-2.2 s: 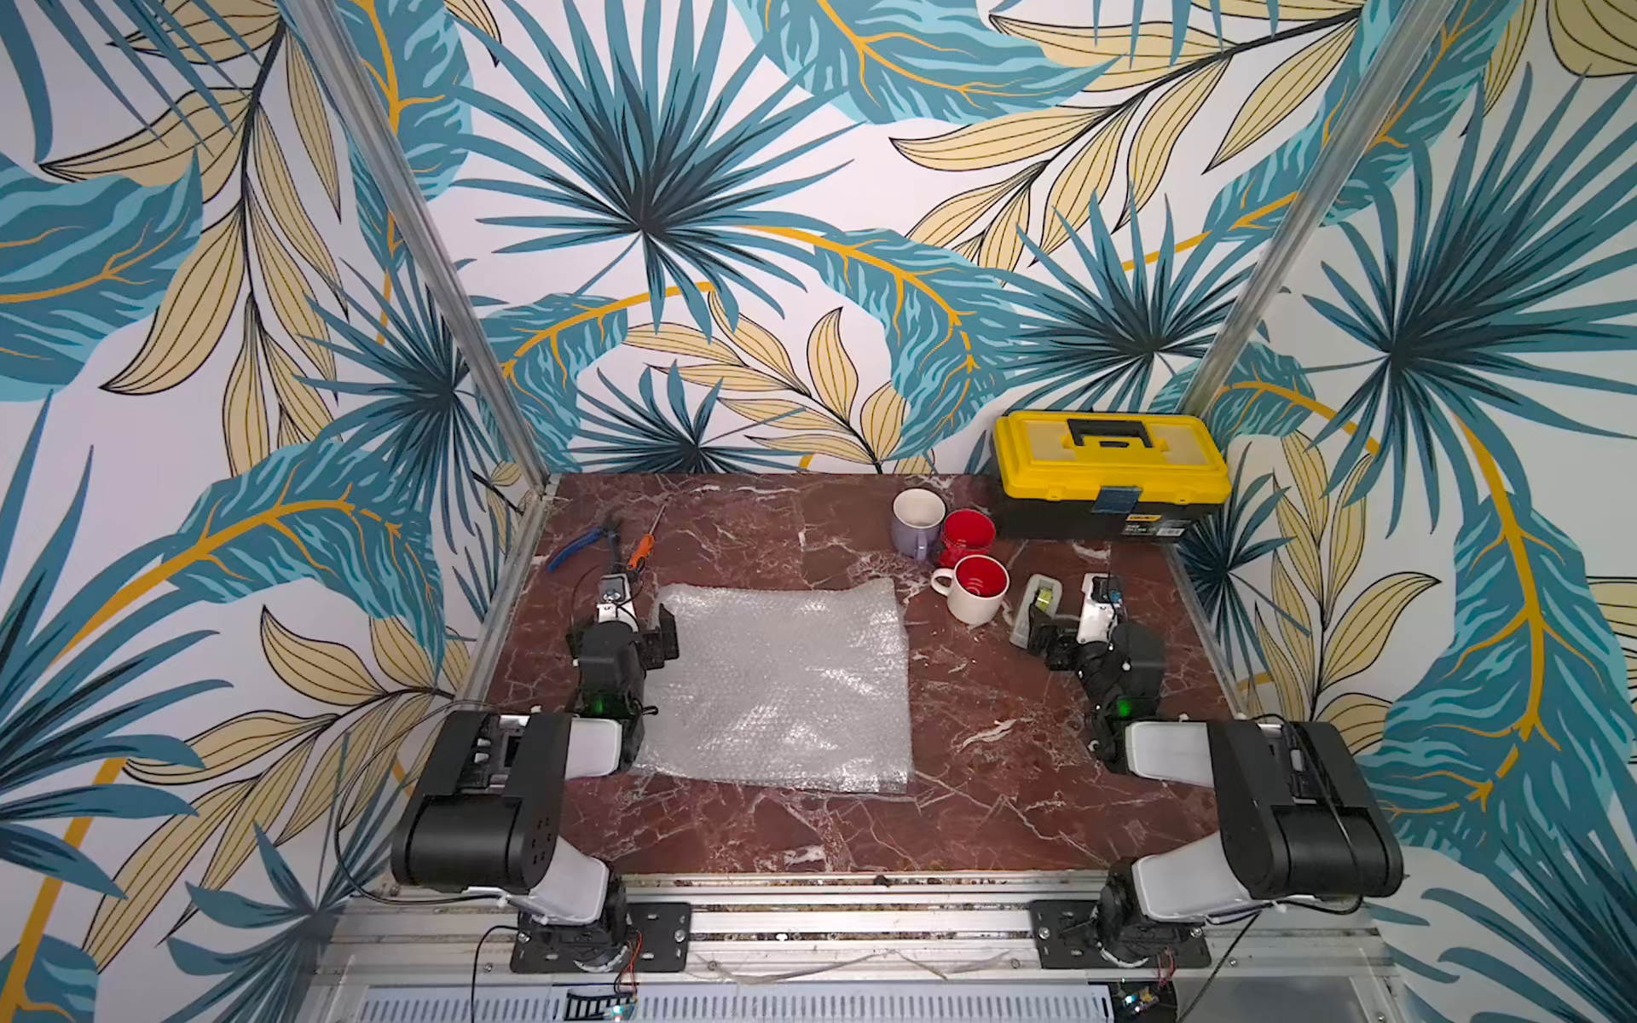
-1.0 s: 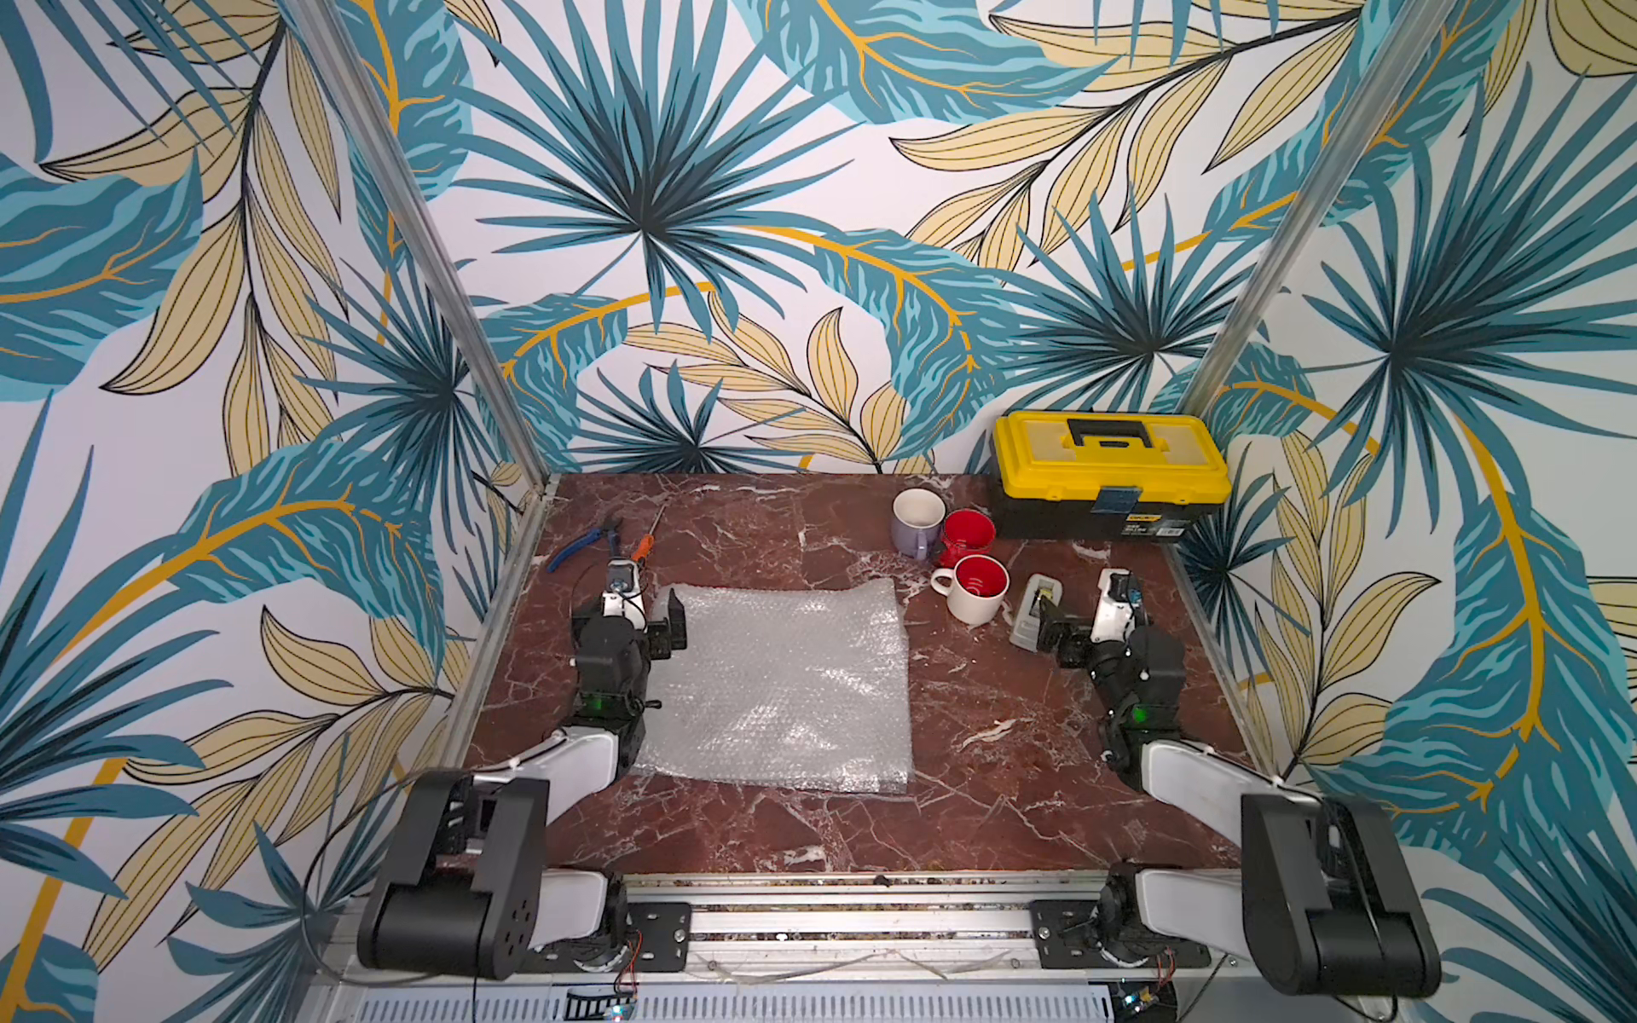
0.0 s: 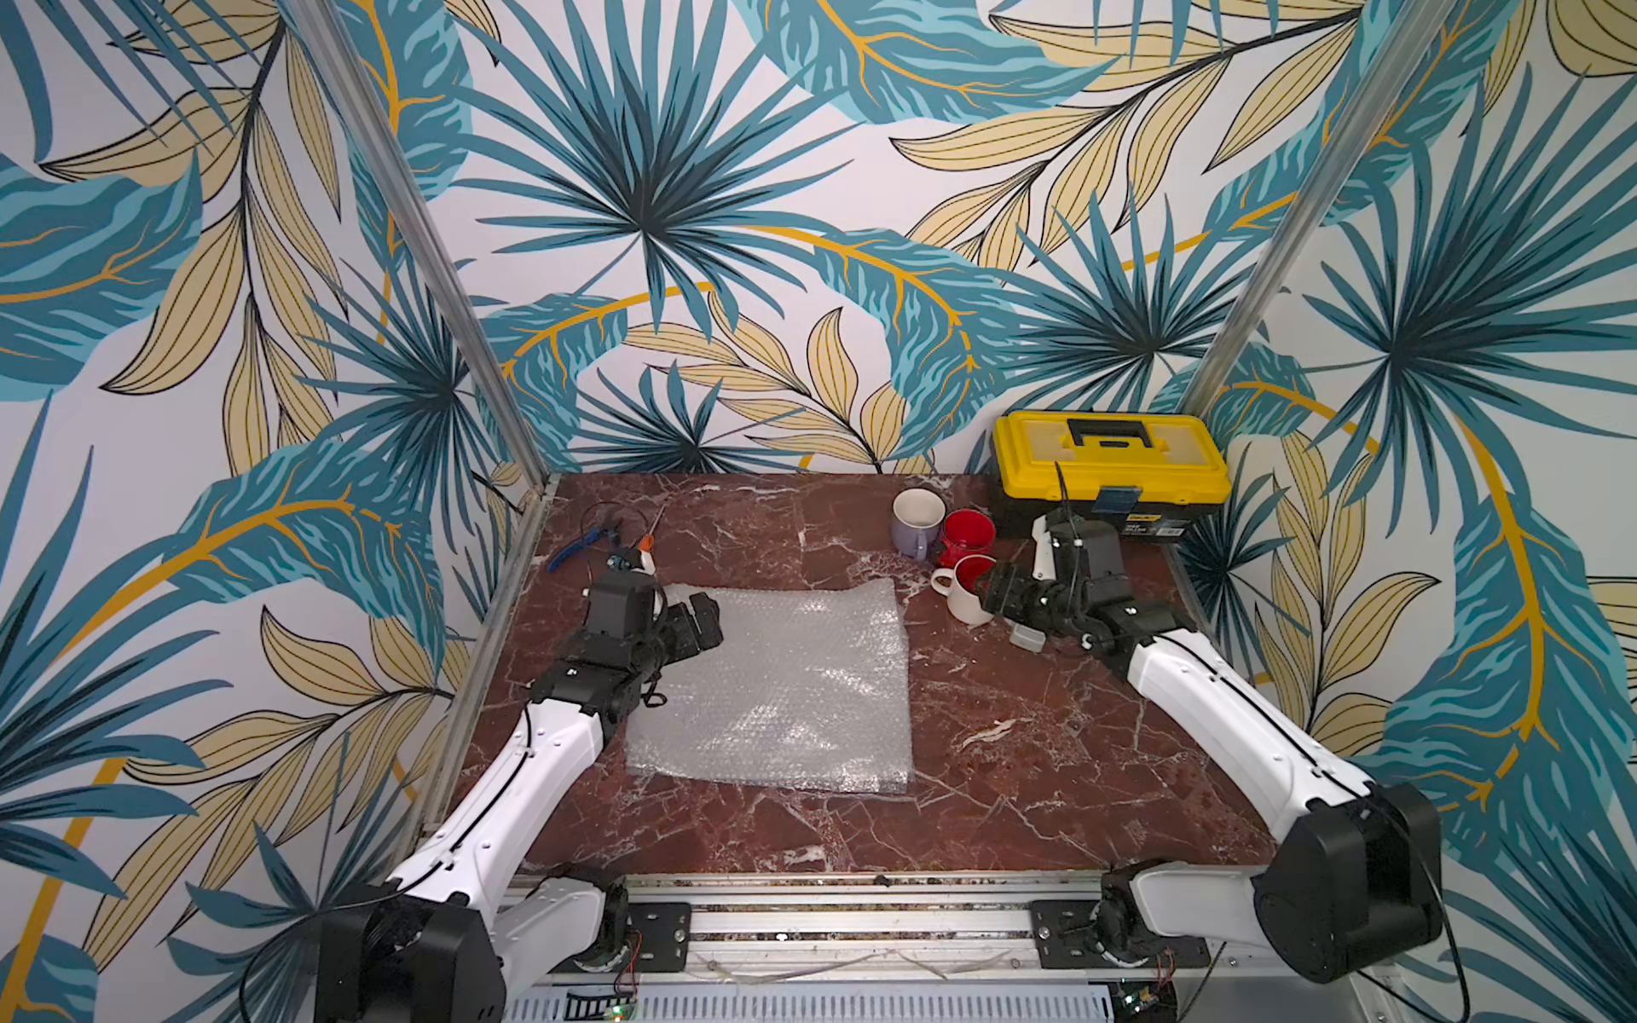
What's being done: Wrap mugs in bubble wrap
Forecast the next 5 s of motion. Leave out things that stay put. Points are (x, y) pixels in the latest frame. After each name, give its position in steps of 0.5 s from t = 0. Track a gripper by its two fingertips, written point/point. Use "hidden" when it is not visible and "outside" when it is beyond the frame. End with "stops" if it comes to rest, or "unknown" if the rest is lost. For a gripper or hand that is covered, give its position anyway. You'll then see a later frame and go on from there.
lavender mug: (918, 524) (918, 524) (918, 524) (918, 524) (918, 524) (917, 516) (862, 569) (789, 647) (764, 670) stops
robot's left gripper: (654, 627)/(714, 606) (651, 635)/(703, 606) (671, 622)/(711, 589) (683, 615)/(717, 584) (679, 616)/(713, 584) (670, 633)/(709, 600) (686, 648)/(733, 618) (671, 693)/(707, 653) (674, 686)/(702, 646) (678, 688)/(706, 648) (680, 697)/(710, 657)
robot's right gripper: (979, 583)/(1020, 598) (919, 532)/(943, 538) (915, 527)/(936, 530) (912, 531)/(932, 534) (917, 540)/(925, 540) (920, 534)/(928, 535) (880, 542)/(890, 542) (779, 663)/(790, 663) (762, 668)/(772, 668) (763, 678)/(773, 679) (743, 683)/(774, 686)

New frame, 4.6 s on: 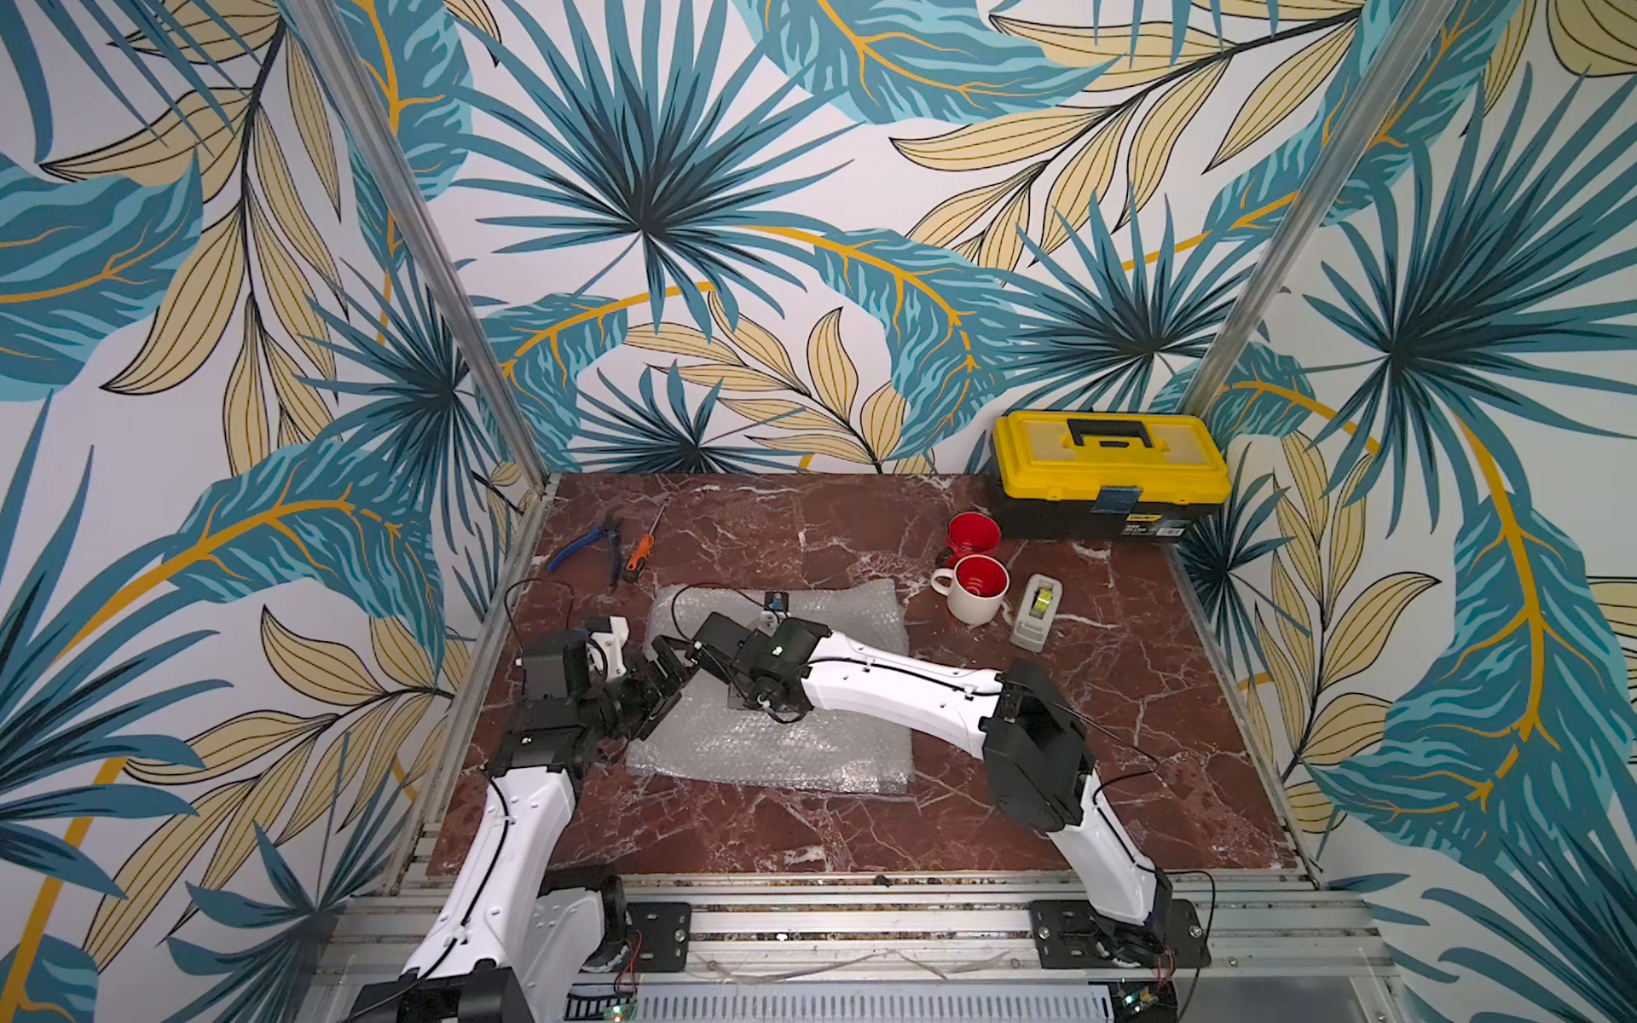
robot's left gripper: (679, 690)/(708, 649) (678, 700)/(710, 661) (715, 656)/(771, 639) (755, 630)/(815, 625) (762, 631)/(821, 626) (759, 628)/(817, 620) (735, 616)/(792, 599) (707, 621)/(761, 594) (708, 645)/(760, 616) (712, 657)/(762, 629) (715, 667)/(764, 638)
robot's right gripper: (763, 682)/(773, 682) (739, 681)/(780, 683) (846, 613)/(884, 618) (882, 591)/(914, 596) (879, 594)/(894, 598) (876, 588)/(876, 588) (829, 598)/(831, 598) (773, 620)/(773, 620) (758, 647)/(759, 647) (758, 659)/(759, 659) (758, 665)/(768, 663)

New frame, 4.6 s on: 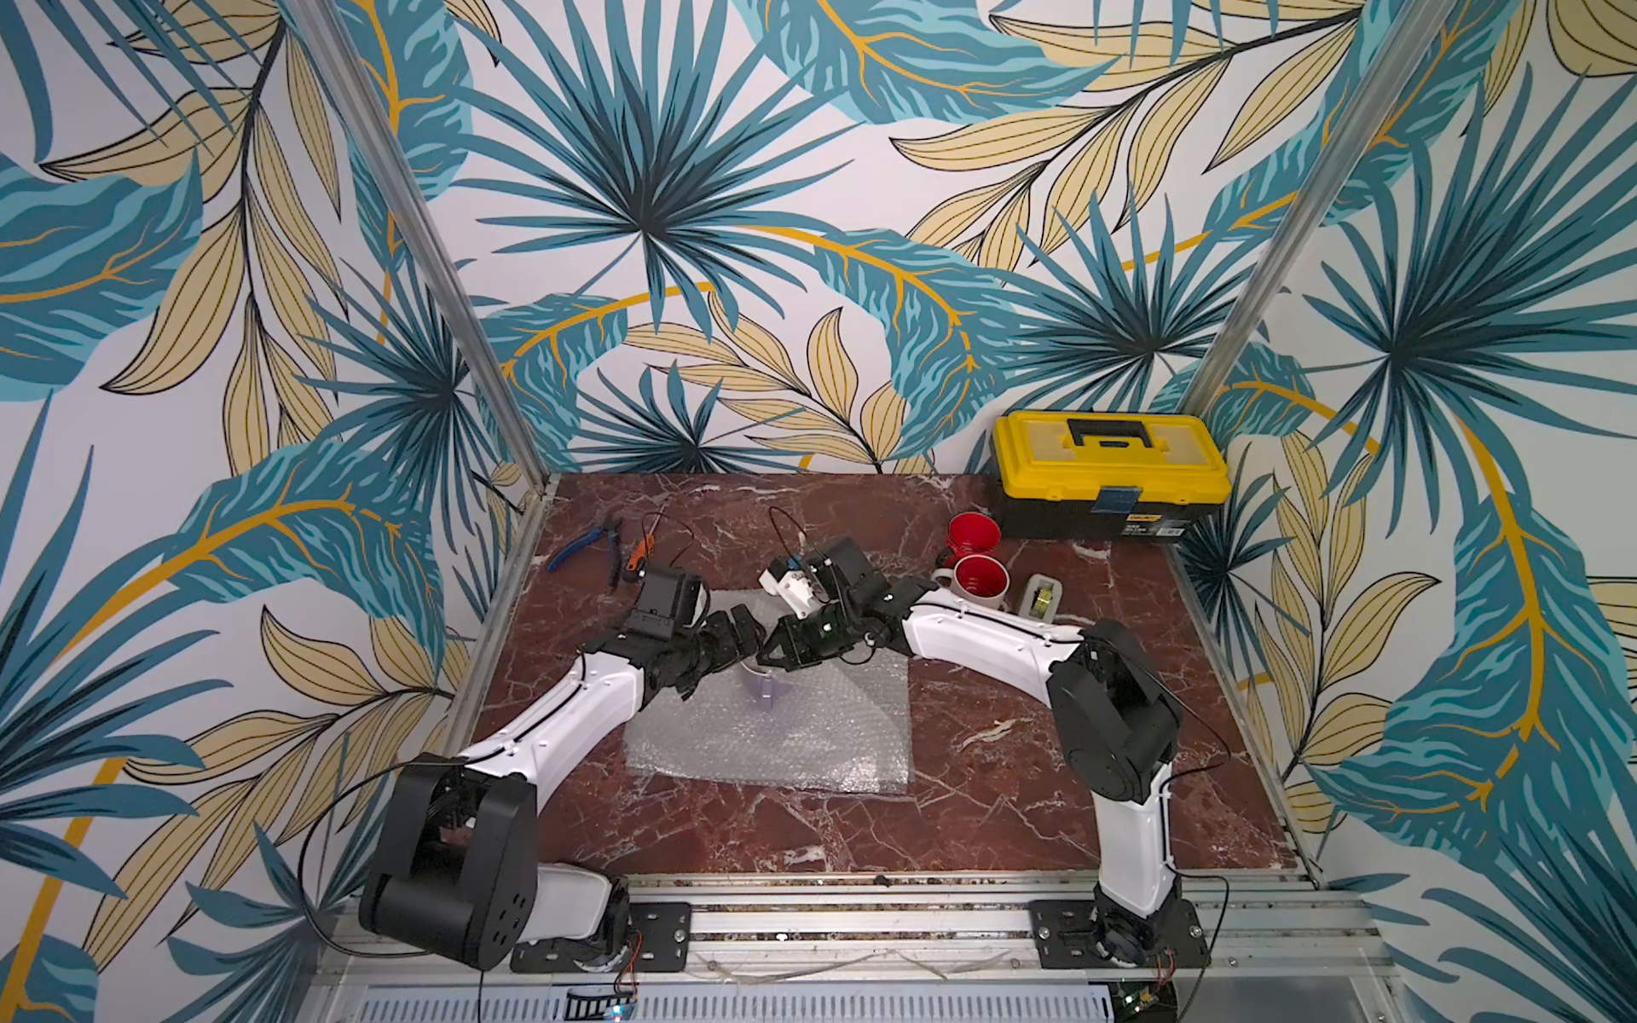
robot's right gripper: (758, 659)/(759, 659) (762, 663)/(774, 661) (786, 620)/(818, 613) (785, 645)/(817, 637) (782, 654)/(813, 645) (812, 652)/(849, 641) (854, 760)/(891, 743) (865, 756)/(873, 753) (845, 707)/(848, 706) (783, 656)/(786, 655) (766, 649)/(768, 648)

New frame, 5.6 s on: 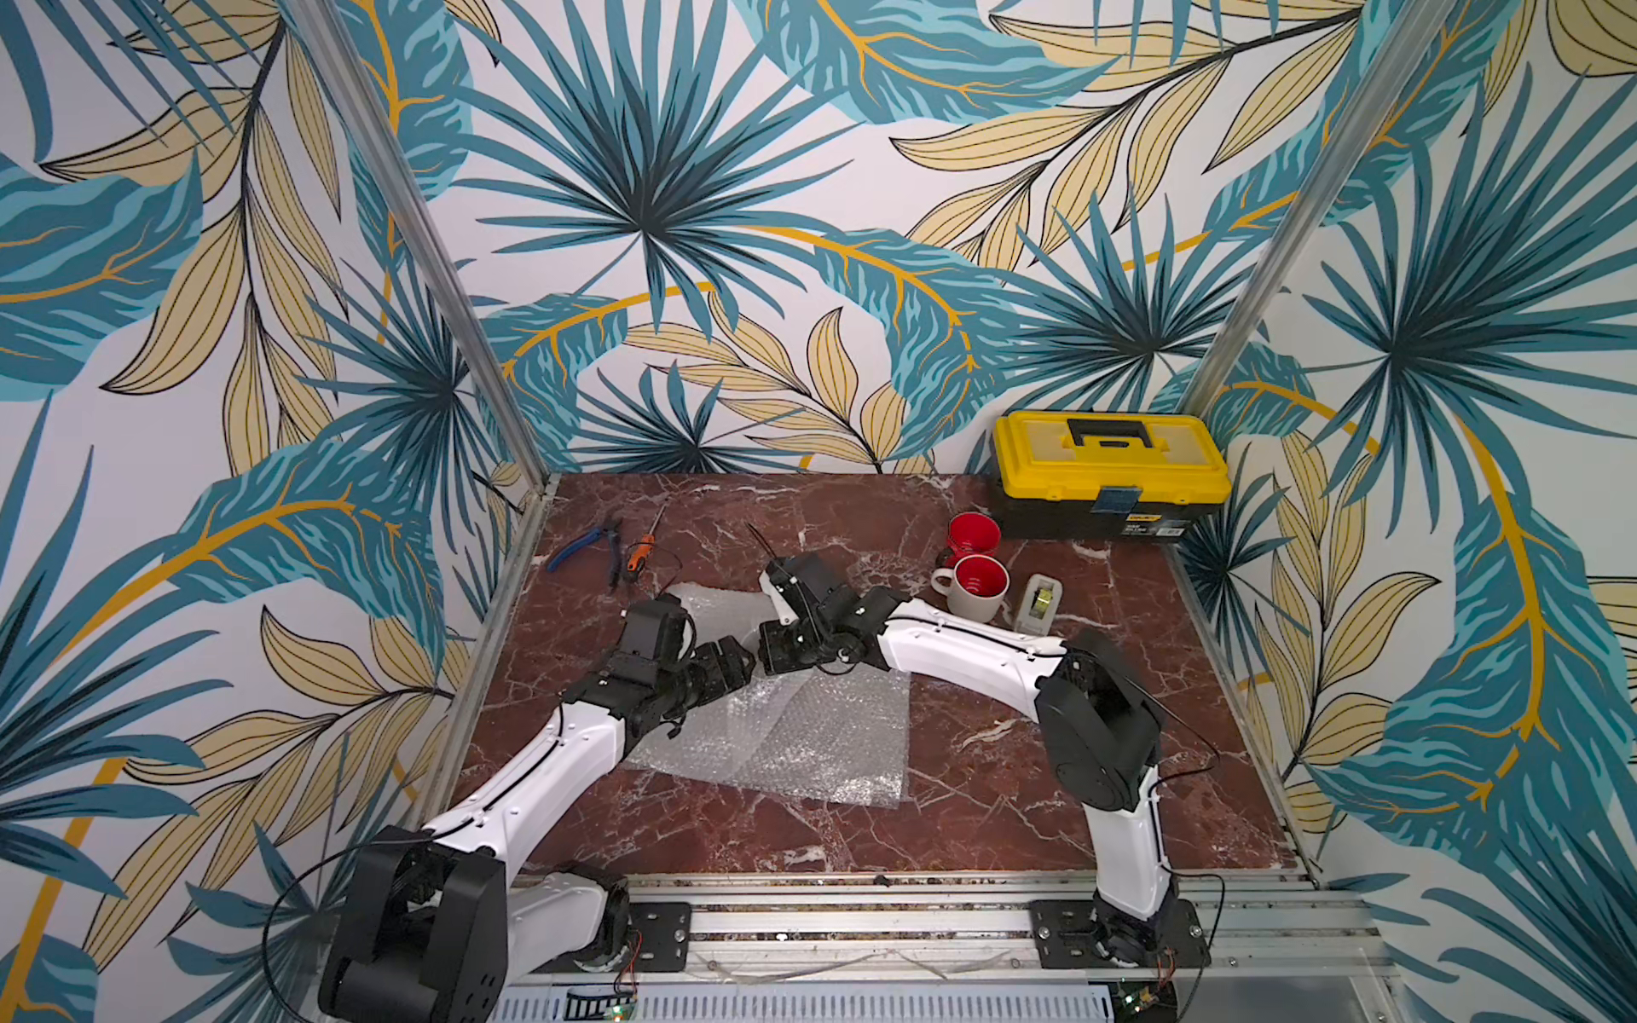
robot's left gripper: (706, 683)/(752, 660) (709, 689)/(755, 664) (709, 689)/(755, 664) (709, 688)/(754, 664) (703, 691)/(749, 665) (617, 738)/(667, 703) (612, 758)/(658, 725) (626, 756)/(666, 727) (646, 743)/(655, 737) (679, 729)/(680, 729) (732, 671)/(732, 671)
robot's right gripper: (759, 654)/(764, 653) (755, 651)/(774, 648) (787, 638)/(824, 629) (779, 651)/(815, 641) (775, 660)/(810, 651) stops

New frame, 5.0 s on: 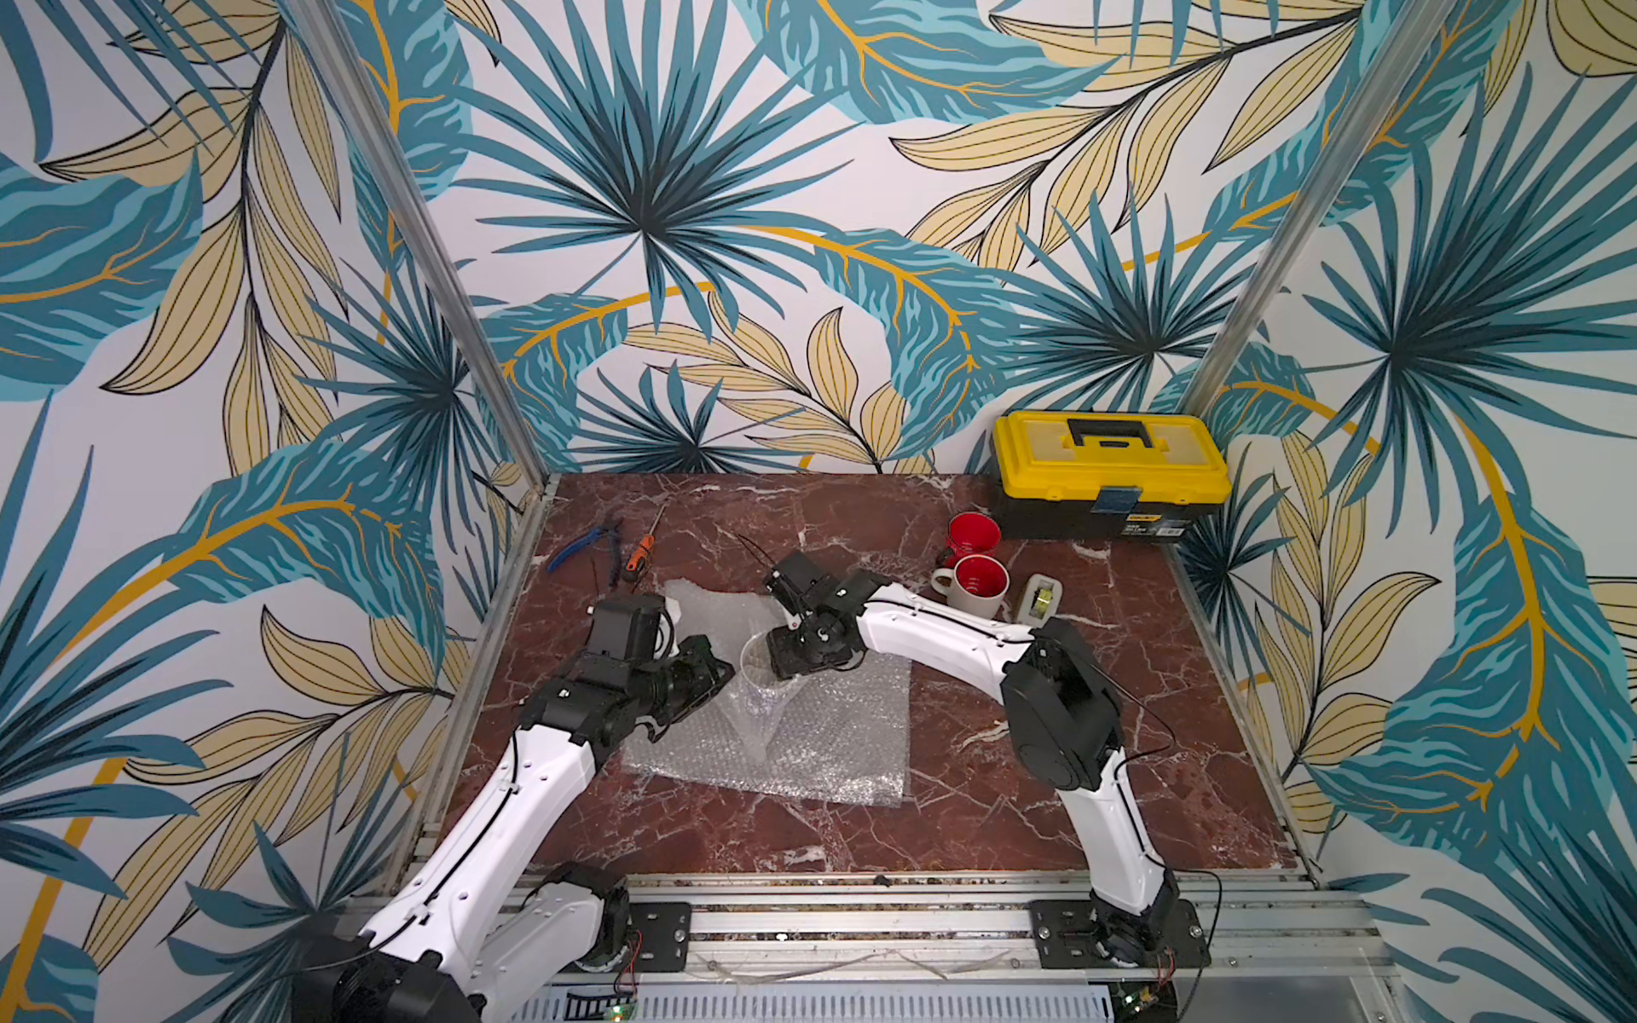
robot's left gripper: (732, 671)/(732, 671) (749, 637)/(750, 637) (769, 623)/(770, 623) (779, 629)/(780, 629) (782, 627)/(783, 626) (787, 634)/(787, 634) (787, 635)/(788, 634) (787, 634)/(788, 634) (762, 629)/(780, 615) (733, 656)/(766, 636) (734, 679)/(766, 662)
robot's right gripper: (774, 667)/(809, 659) (772, 667)/(807, 659) (801, 641)/(844, 636) (799, 639)/(841, 635) (790, 653)/(820, 650) (802, 644)/(838, 640) (788, 653)/(828, 648) (778, 659)/(817, 657) stops

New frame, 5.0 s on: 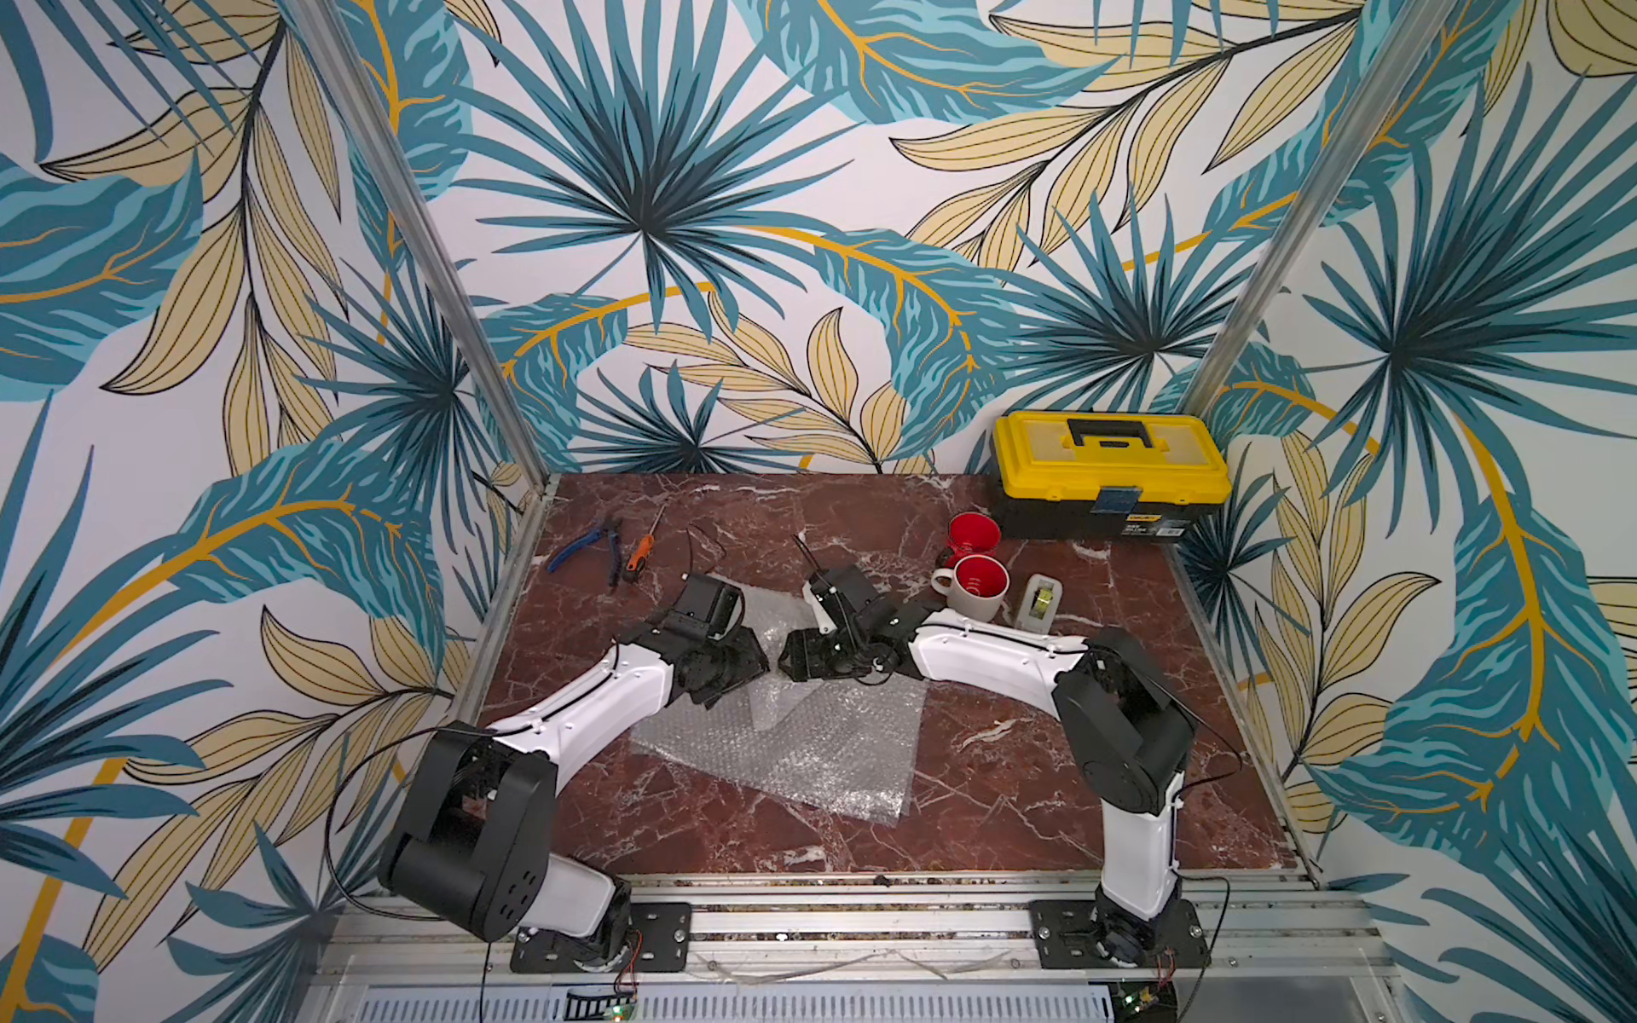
robot's left gripper: (734, 679)/(766, 662) (739, 683)/(771, 667) (735, 685)/(771, 667) (689, 646)/(718, 622) (678, 609)/(701, 583) (695, 592)/(703, 582) (703, 571)/(704, 570) (743, 593)/(743, 592) (768, 632)/(768, 632) (780, 652)/(780, 652) (785, 661)/(785, 661)
robot's right gripper: (781, 662)/(819, 661) (778, 643)/(819, 641) (778, 655)/(817, 652) (778, 656)/(817, 654) (778, 657)/(816, 655) (778, 658)/(816, 655) (778, 657)/(816, 655) (776, 656)/(814, 654) (779, 657)/(819, 655) (800, 628)/(843, 628) (786, 628)/(835, 627)

